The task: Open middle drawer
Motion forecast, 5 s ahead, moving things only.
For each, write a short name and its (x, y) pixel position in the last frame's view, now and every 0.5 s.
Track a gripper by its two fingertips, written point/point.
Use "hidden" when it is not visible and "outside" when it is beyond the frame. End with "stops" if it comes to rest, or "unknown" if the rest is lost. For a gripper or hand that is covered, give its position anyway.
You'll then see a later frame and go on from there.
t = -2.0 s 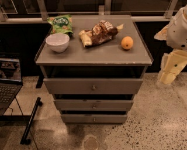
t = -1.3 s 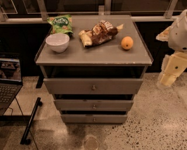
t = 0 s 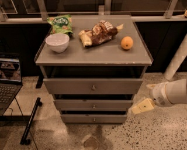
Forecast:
robot gripper: (131, 112)/(147, 86) (129, 104)/(141, 89) (133, 100)/(137, 94) (133, 102)/(133, 100) (125, 115)/(126, 113) (122, 114)/(124, 112) (116, 102)/(118, 100) (116, 103)/(118, 101) (116, 103)/(117, 101) (113, 103)/(115, 101) (113, 102)/(115, 100)

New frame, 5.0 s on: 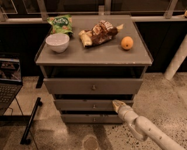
gray wooden drawer with knob: (93, 97) (93, 97) (93, 97) (93, 97) (93, 97) (93, 98) (93, 98) (93, 102) (93, 105) (93, 107) (93, 107)
robot gripper: (113, 102)/(115, 100) (112, 99)/(114, 97) (110, 97)/(112, 95) (112, 96)/(114, 94) (113, 96)/(115, 95) (113, 97)/(115, 96) (113, 98)/(115, 97) (114, 101)/(116, 99) (114, 103)/(115, 102) (115, 108)/(117, 107) (115, 108)/(116, 107)

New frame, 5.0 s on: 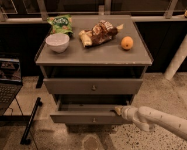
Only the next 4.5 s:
gray wooden drawer with knob: (93, 107) (93, 108) (93, 109) (93, 112) (93, 115) (93, 116) stops
robot gripper: (115, 108)/(116, 107) (114, 110)/(115, 108) (113, 110)/(115, 109) (115, 114)/(116, 113) (116, 117)/(117, 116) (116, 119)/(117, 117) (116, 120)/(117, 118) (116, 119)/(117, 118) (115, 118)/(116, 117) (116, 117)/(117, 115)

